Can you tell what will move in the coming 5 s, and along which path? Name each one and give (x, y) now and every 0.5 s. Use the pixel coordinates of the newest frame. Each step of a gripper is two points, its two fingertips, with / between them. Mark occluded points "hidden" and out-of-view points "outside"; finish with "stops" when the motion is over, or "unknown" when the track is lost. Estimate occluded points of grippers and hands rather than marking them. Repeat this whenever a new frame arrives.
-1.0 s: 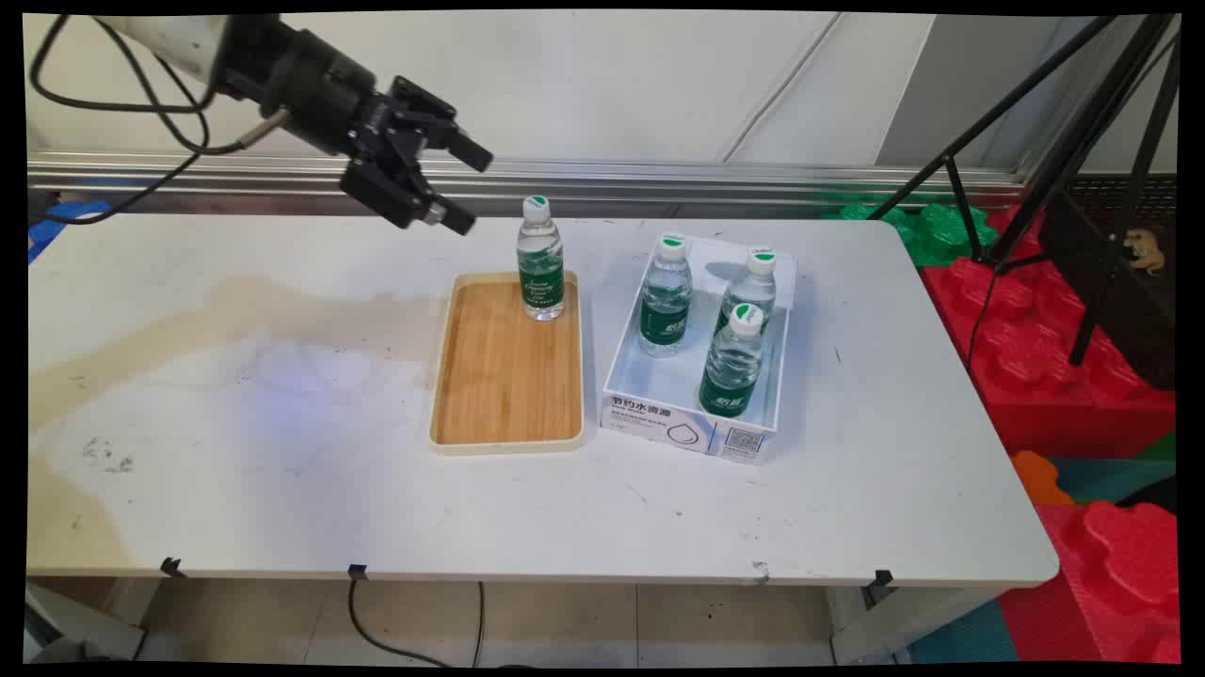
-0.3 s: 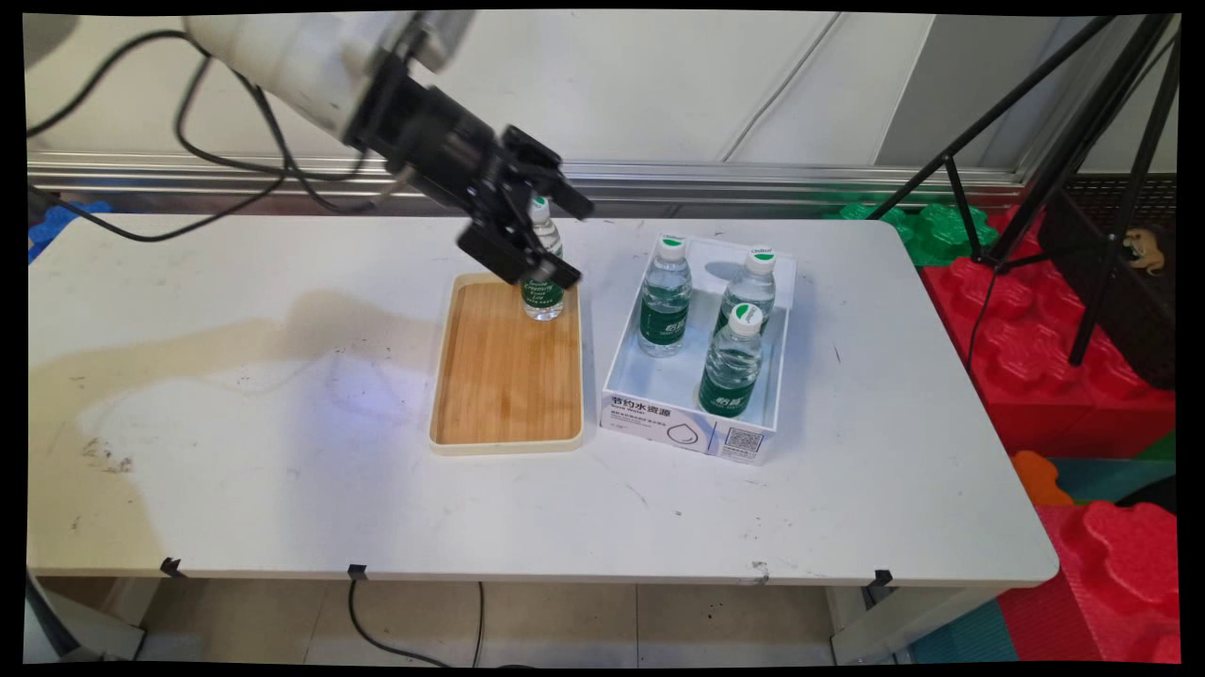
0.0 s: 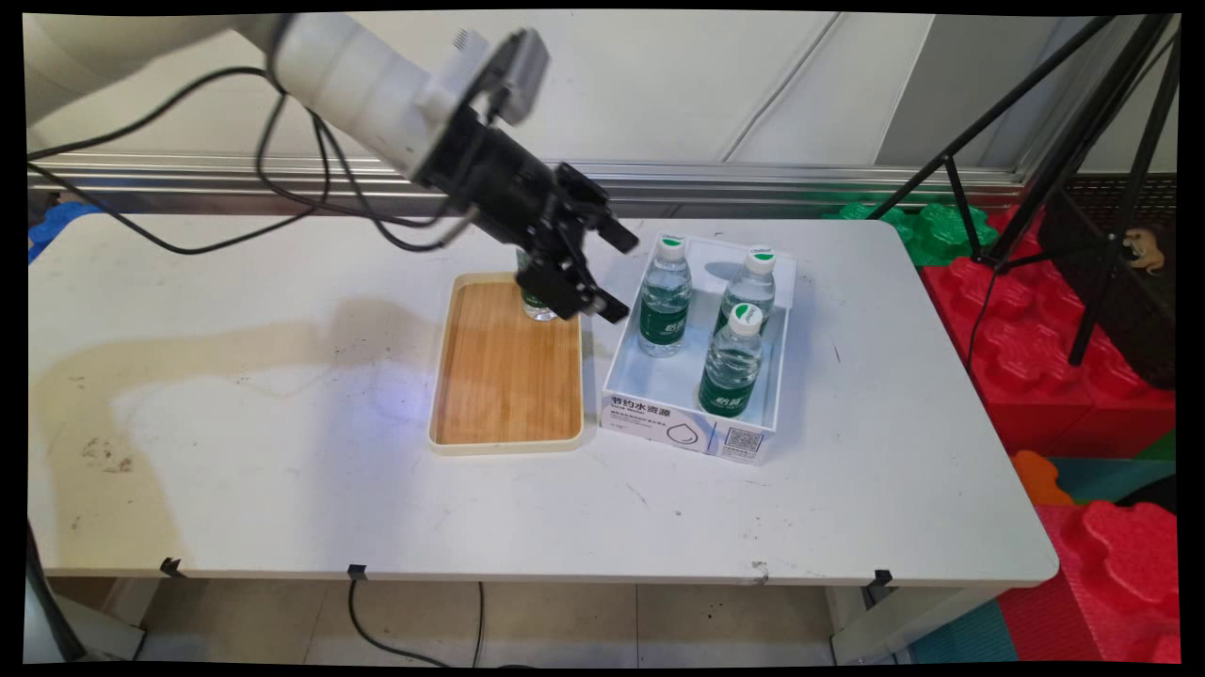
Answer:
water bottle with green label: (732, 365) (732, 365) (732, 365) (733, 364) (735, 362) (740, 356) (737, 337) (713, 308) (672, 280) (610, 251) (546, 237)
black robot gripper: (621, 314)/(631, 244) (677, 361)/(684, 292) (714, 385)/(716, 322) (732, 393)/(730, 332) (746, 387)/(745, 335) (750, 378)/(749, 331) (748, 359)/(747, 310) (724, 331)/(727, 282) (683, 302)/(688, 253) (620, 272)/(628, 223) (556, 258)/(564, 208)

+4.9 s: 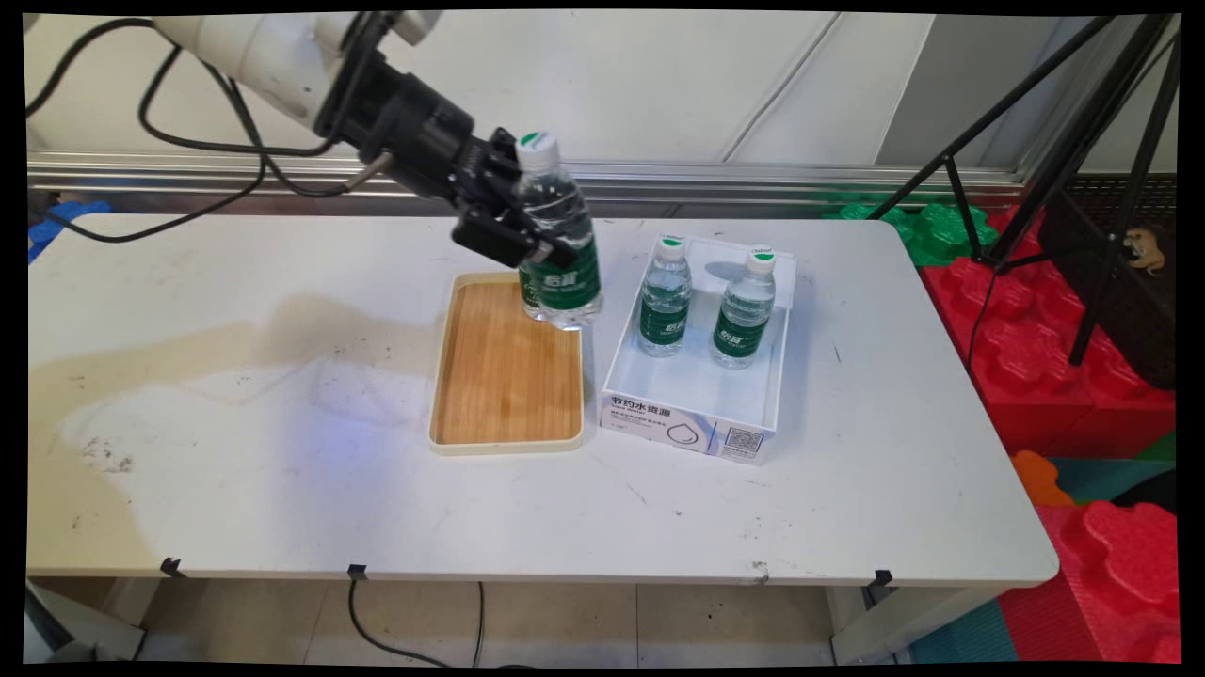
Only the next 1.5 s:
water bottle with green label: (555, 235) (520, 244) (511, 273) (516, 300)
black robot gripper: (567, 256)/(574, 205) (528, 263)/(537, 216) (523, 292)/(529, 247) (528, 316)/(532, 272)

